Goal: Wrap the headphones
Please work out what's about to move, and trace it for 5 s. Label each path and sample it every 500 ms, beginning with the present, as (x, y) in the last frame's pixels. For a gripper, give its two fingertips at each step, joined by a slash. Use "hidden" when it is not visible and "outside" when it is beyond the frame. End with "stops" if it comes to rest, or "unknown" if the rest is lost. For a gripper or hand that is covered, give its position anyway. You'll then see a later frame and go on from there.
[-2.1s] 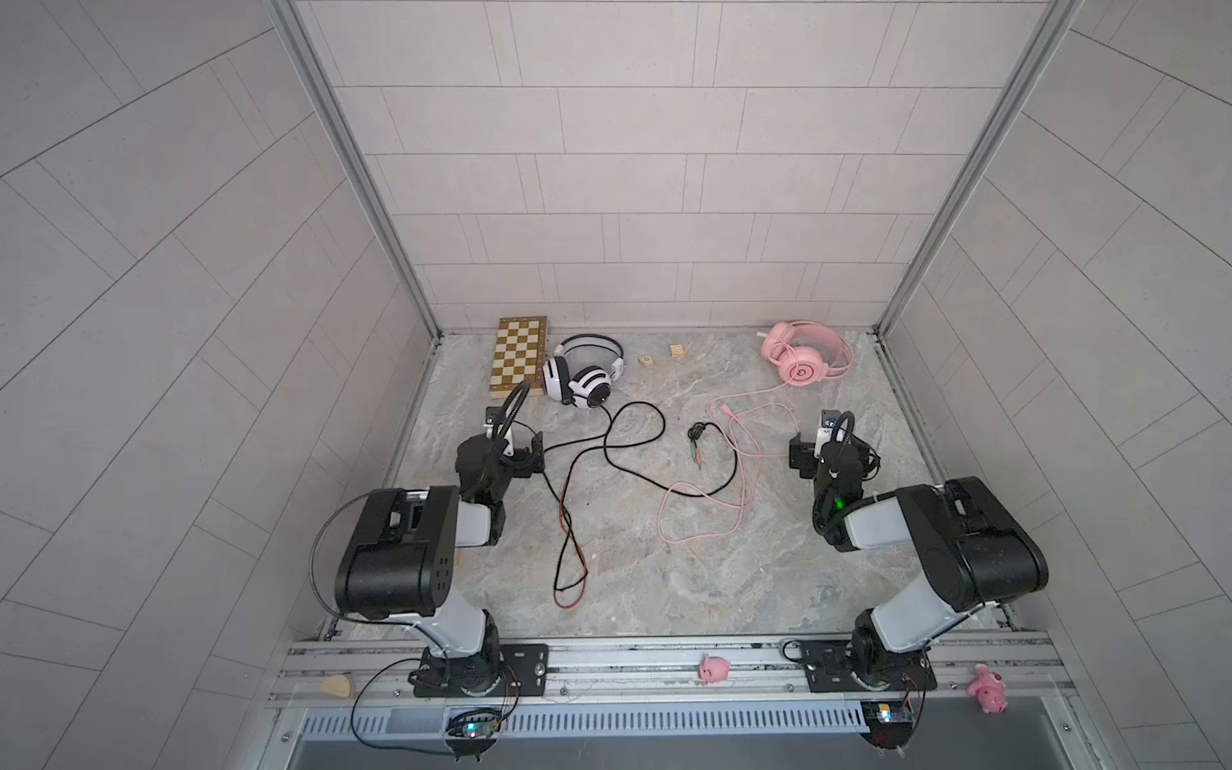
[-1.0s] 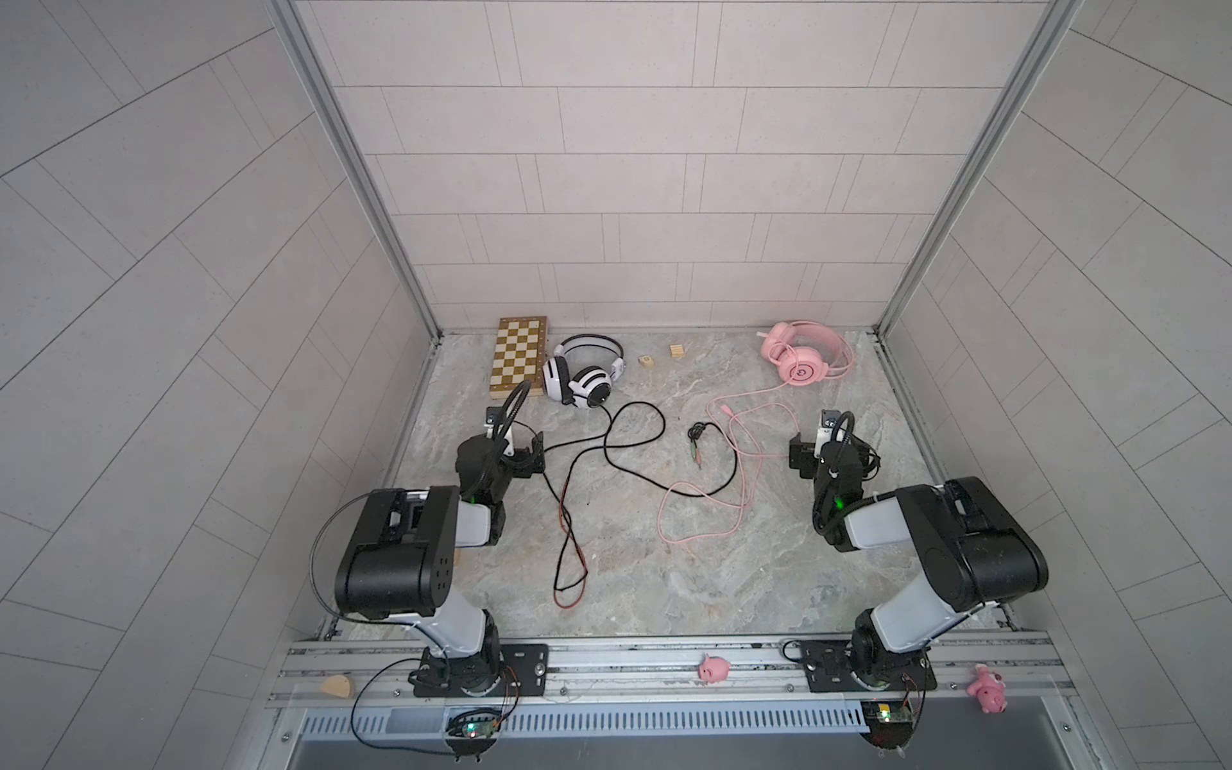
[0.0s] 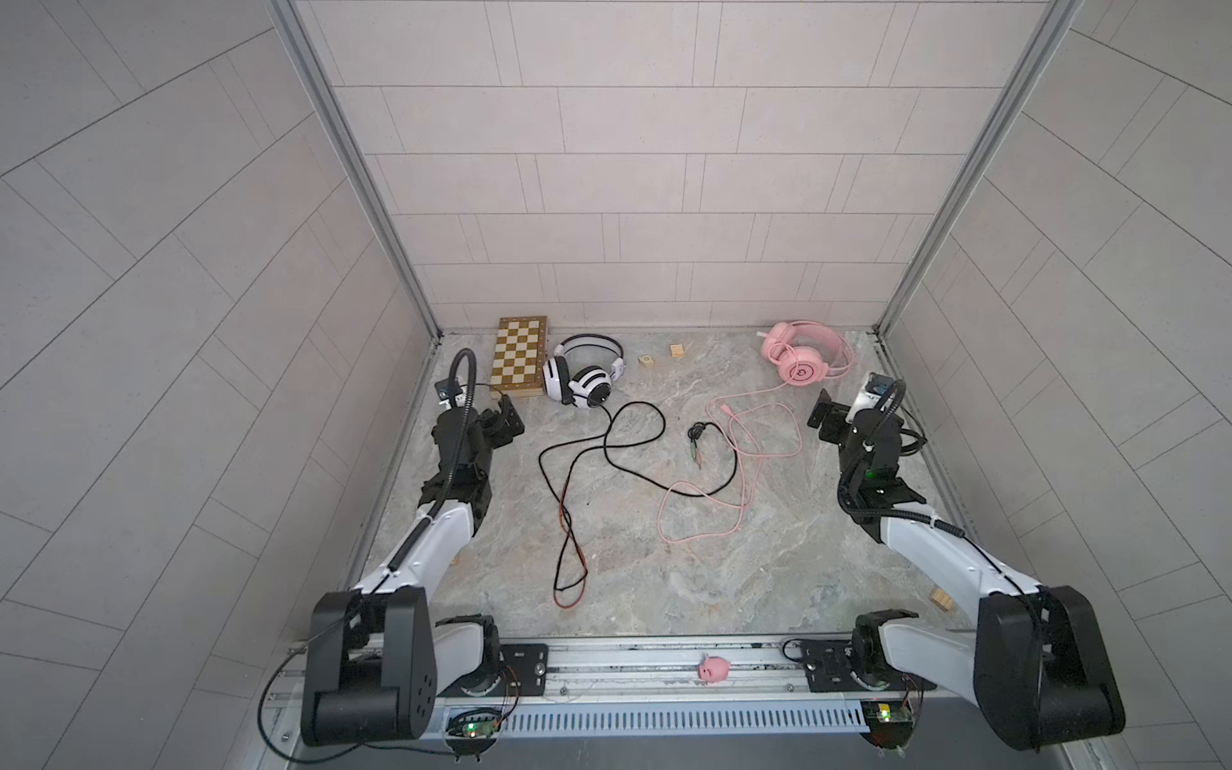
white and black headphones: (583, 373) (583, 373) (583, 373) (583, 373) (583, 373) (583, 374) (578, 380) (578, 385) (574, 396) (601, 415) (627, 451)
left gripper: (506, 397)/(522, 429) (498, 383)/(514, 415) (517, 411)/(535, 432) (512, 408)/(537, 427) (512, 408)/(539, 423) (512, 406)/(541, 422) (512, 406)/(541, 422) (512, 406)/(541, 422) (512, 406)/(541, 422) (514, 407)/(545, 419) (528, 412)/(558, 422)
right gripper: (822, 391)/(808, 424) (731, 377)/(723, 399) (618, 356)/(610, 379) (592, 367)/(587, 390) (587, 372)/(585, 395) (584, 376)/(587, 399) (591, 383)/(585, 405) (595, 389)/(589, 410) (595, 394)/(591, 415) (623, 402)/(627, 425) (641, 432)/(651, 451)

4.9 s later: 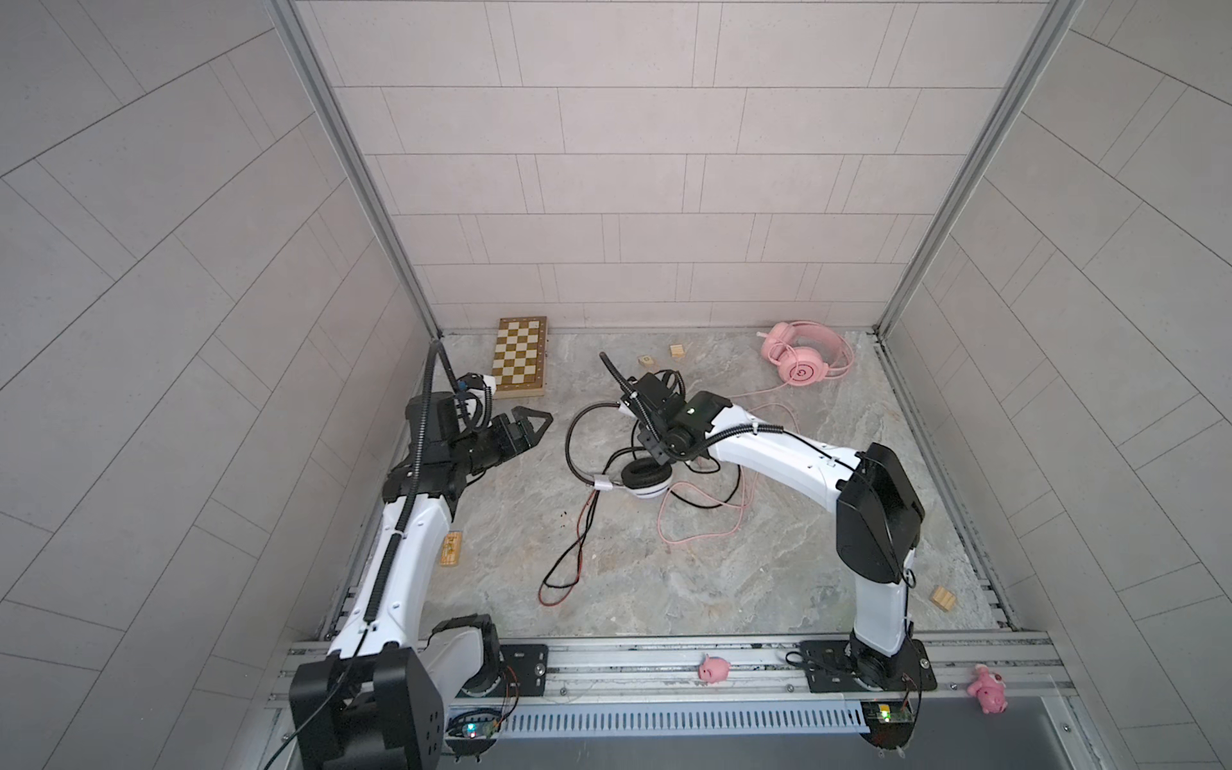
white and black headphones: (626, 450) (635, 458) (604, 479) (609, 477) (603, 471) (584, 434) (556, 332) (550, 312) (545, 310) (543, 320) (545, 344)
black and red headphone cable: (631, 497) (631, 497) (631, 497) (631, 497) (633, 495) (641, 484) (647, 451) (646, 445) (637, 444) (639, 442) (653, 441)
left gripper: (520, 408)/(552, 418) (579, 439)/(591, 452) (570, 445)/(579, 456) (557, 450)/(563, 463) (542, 452)/(544, 467) (521, 431)/(524, 445) (501, 346)/(504, 358) (499, 330)/(503, 341) (497, 333)/(501, 344) (498, 345)/(502, 356) (498, 369)/(501, 381)
right gripper: (639, 431)/(649, 450) (656, 437)/(668, 456) (620, 450)/(633, 470) (619, 443)/(634, 465) (637, 427)/(655, 457) (708, 397)/(729, 441) (680, 419)/(696, 450) (636, 443)/(660, 469) (613, 456)/(638, 479) (606, 462)/(627, 483) (634, 447)/(651, 474)

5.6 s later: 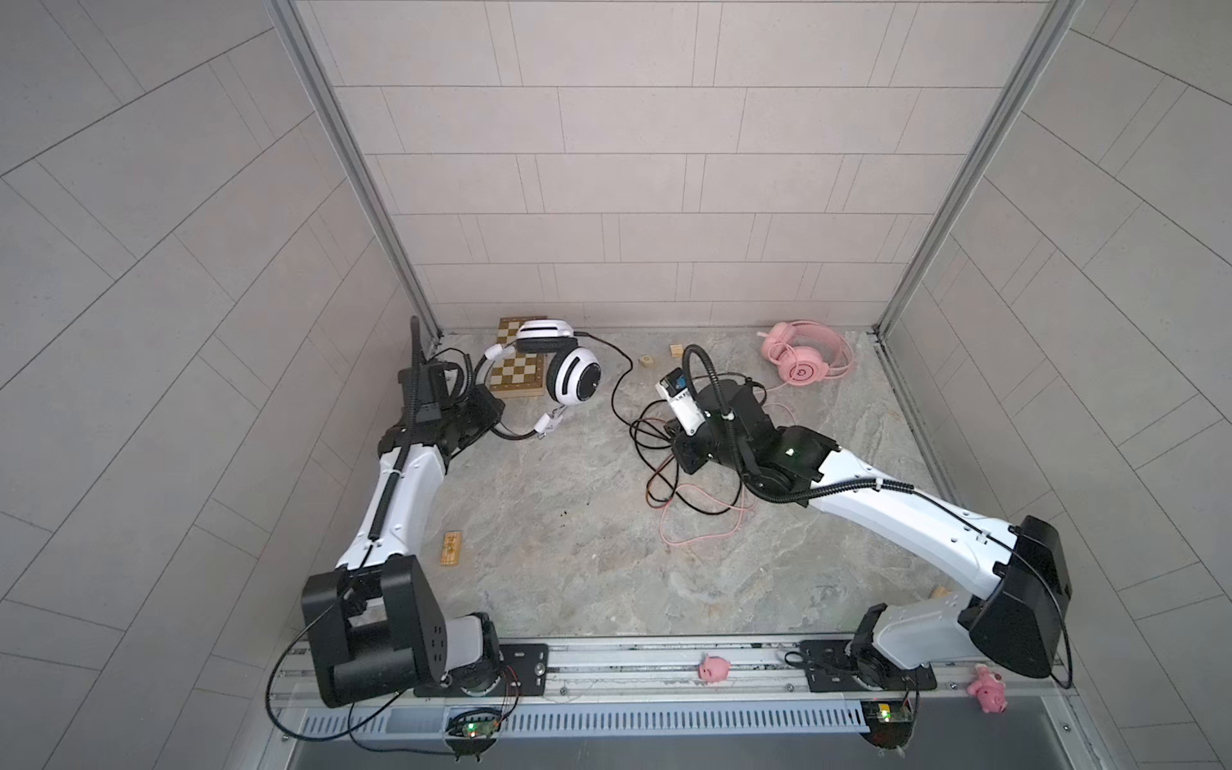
white and black headphones: (547, 373) (560, 384) (571, 391) (564, 385) (548, 373) (533, 368) (533, 368) (533, 368) (533, 368) (540, 375) (565, 393)
left gripper: (497, 398)/(500, 410) (511, 402)/(515, 414) (521, 407)/(525, 419) (515, 401)/(518, 412) (502, 393)/(504, 404) (493, 393)/(495, 404) (495, 393)/(497, 404) (495, 393)/(497, 404) (495, 393)/(497, 404) (495, 401)/(497, 412) (513, 409)/(514, 421)
right gripper: (668, 429)/(680, 462) (671, 449)/(684, 484) (689, 455)/(710, 496) (666, 440)/(684, 473) (634, 422)/(646, 445) (618, 434)/(637, 451) (618, 439)/(639, 456) (617, 450)/(634, 465) (633, 452)/(645, 467) (652, 464)/(665, 481) (669, 462)/(683, 480)

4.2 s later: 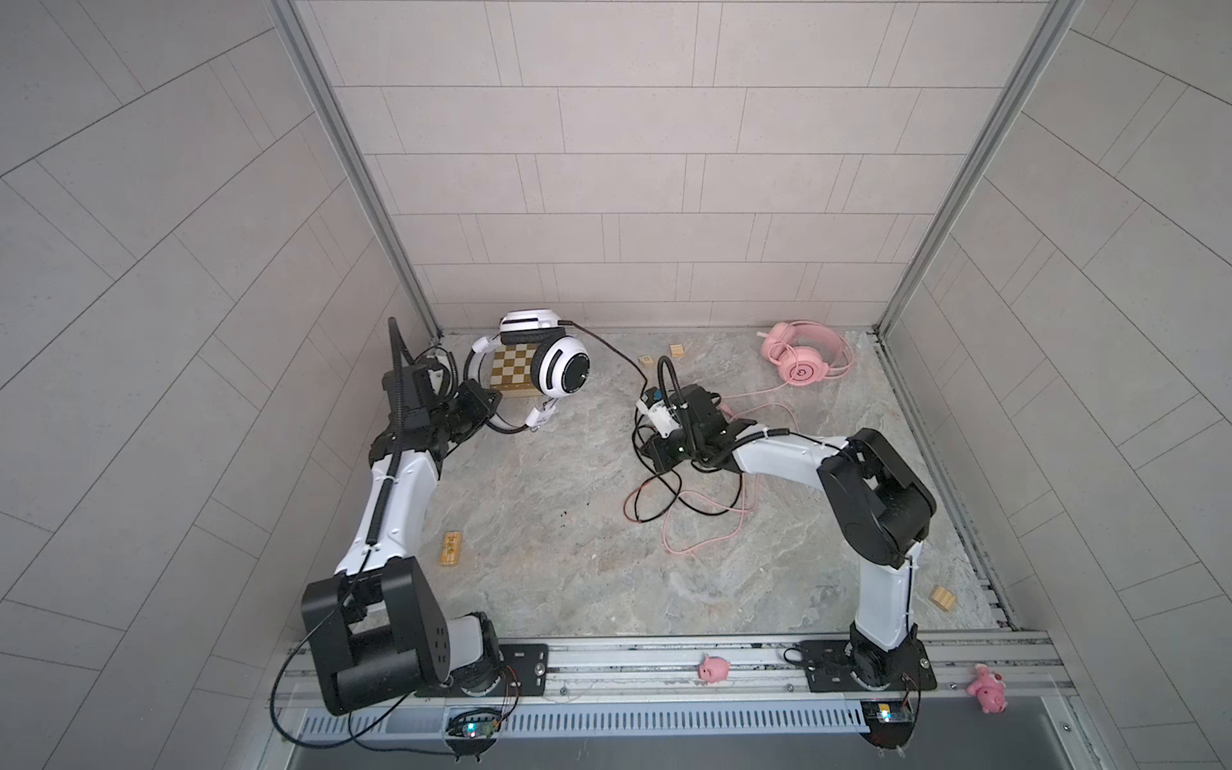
white and black headphones: (533, 368) (545, 379) (578, 402) (612, 424) (627, 431) (621, 428) (628, 435) (626, 439) (624, 442) (599, 427) (613, 439)
black and red headphone cable: (670, 449) (681, 441) (694, 454) (707, 468) (710, 471) (704, 477) (699, 493) (698, 469) (697, 446) (721, 455) (729, 447)
left gripper: (495, 393)/(497, 404) (495, 406)/(497, 418) (524, 410)/(526, 423) (554, 414)/(554, 427) (568, 413)/(568, 427) (563, 413)/(563, 427) (570, 418)/(570, 431) (569, 420)/(568, 434) (568, 423)/(566, 436) (545, 417)/(544, 431) (561, 422)/(559, 435)
right gripper: (645, 449)/(654, 464) (656, 474)/(672, 493) (678, 454)/(690, 471) (700, 435)/(709, 449) (698, 418)/(706, 432) (688, 422)/(693, 432) (674, 433)/(678, 441) (677, 391)/(680, 398) (681, 349)/(683, 355) (766, 344)/(768, 350) (753, 320)/(755, 326)

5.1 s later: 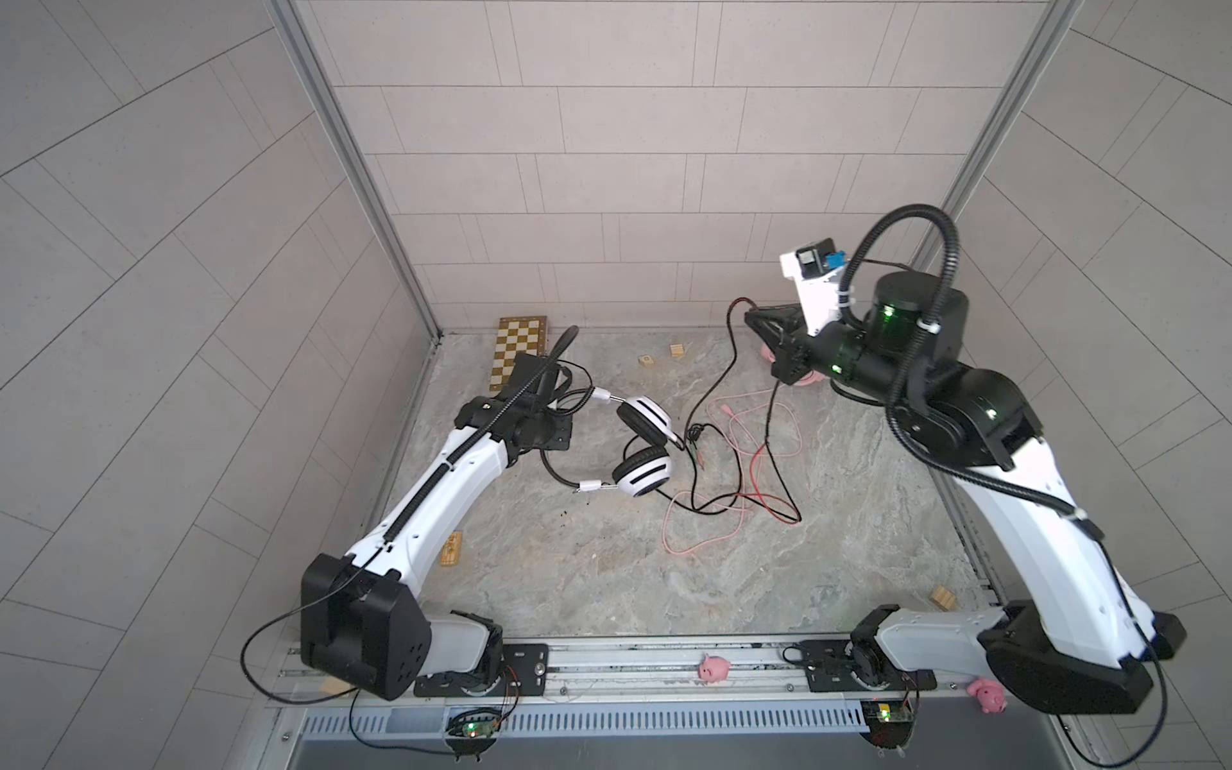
white and black headphones: (618, 443) (651, 479) (649, 474) (595, 426) (608, 397) (645, 441) (662, 475) (668, 489) (679, 481) (685, 431) (667, 402)
black and red headphone cable: (730, 445) (689, 431) (685, 447) (683, 452) (685, 474) (718, 502) (689, 491) (707, 462) (719, 473) (709, 495) (705, 493)
left gripper: (566, 424)/(564, 437) (608, 445)/(603, 456) (603, 441)/(597, 452) (549, 412)/(545, 424) (576, 374)/(570, 383) (624, 400)/(616, 408) (639, 422)/(629, 427) (639, 430)/(629, 436) (639, 424)/(629, 432) (632, 393)/(626, 404) (610, 380)/(606, 392)
right gripper: (745, 314)/(747, 320) (670, 325)/(672, 331) (658, 346)/(660, 352) (699, 358)/(701, 364) (703, 412)/(705, 418) (703, 435)/(705, 441) (680, 387)/(681, 393) (700, 346)/(702, 352) (710, 374)/(712, 380) (709, 394)/(710, 399) (647, 404)/(649, 409)

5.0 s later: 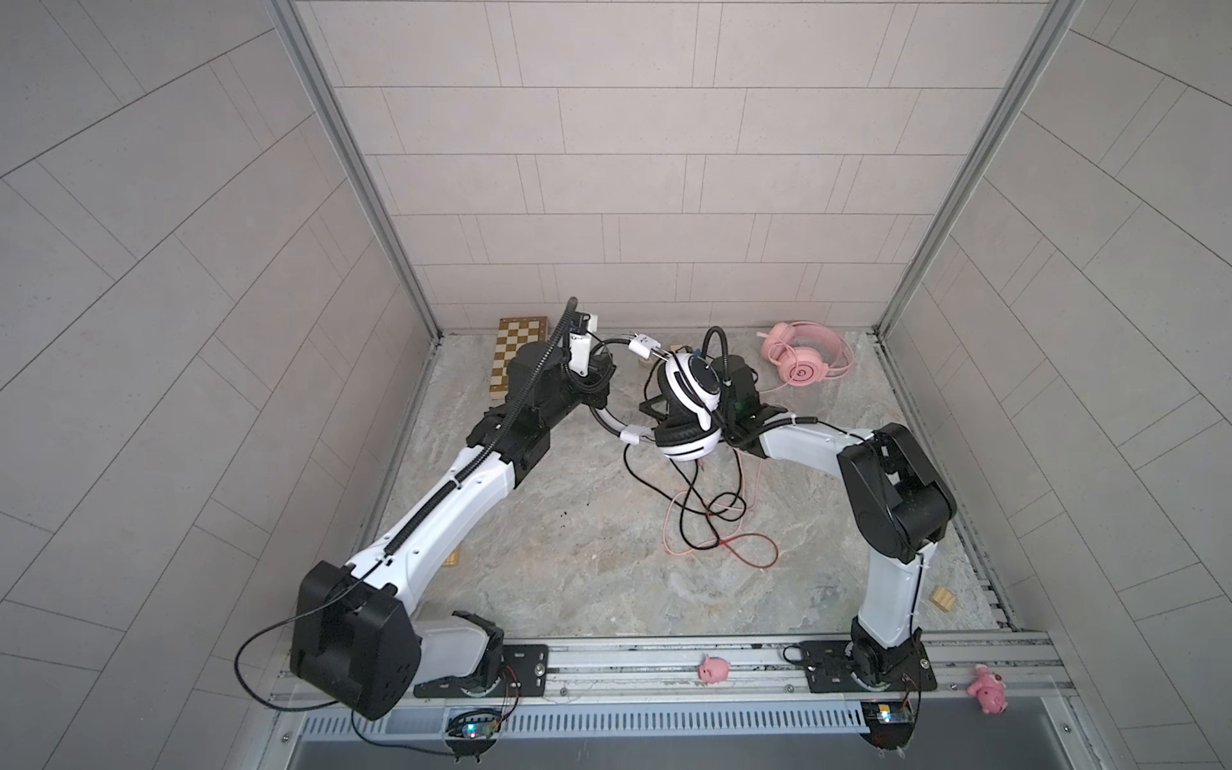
white and black headphones: (666, 400) (647, 375) (623, 359) (591, 345) (583, 348) (596, 362) (610, 377) (638, 407) (653, 418) (658, 428) (660, 439)
black and red headphone cable: (705, 493) (697, 489) (690, 490) (682, 493) (679, 491) (685, 484) (691, 477) (696, 463) (707, 454) stops
left gripper: (608, 379)/(604, 391) (585, 370)/(583, 381) (565, 359)/(564, 371) (539, 359)/(538, 371) (533, 363)/(533, 374) (546, 365)/(545, 377) (561, 369)/(559, 380) (596, 382)/(590, 393) (609, 389)/(603, 399) (614, 391)/(609, 401) (620, 393)/(613, 403)
right gripper: (643, 404)/(645, 410) (624, 429)/(626, 435) (626, 460)/(628, 466) (626, 486)/(628, 492) (630, 490)/(632, 496) (638, 460)/(639, 466) (647, 429)/(649, 434) (676, 389)/(678, 394) (708, 358)/(710, 363) (708, 355)/(710, 361) (699, 395)/(703, 403)

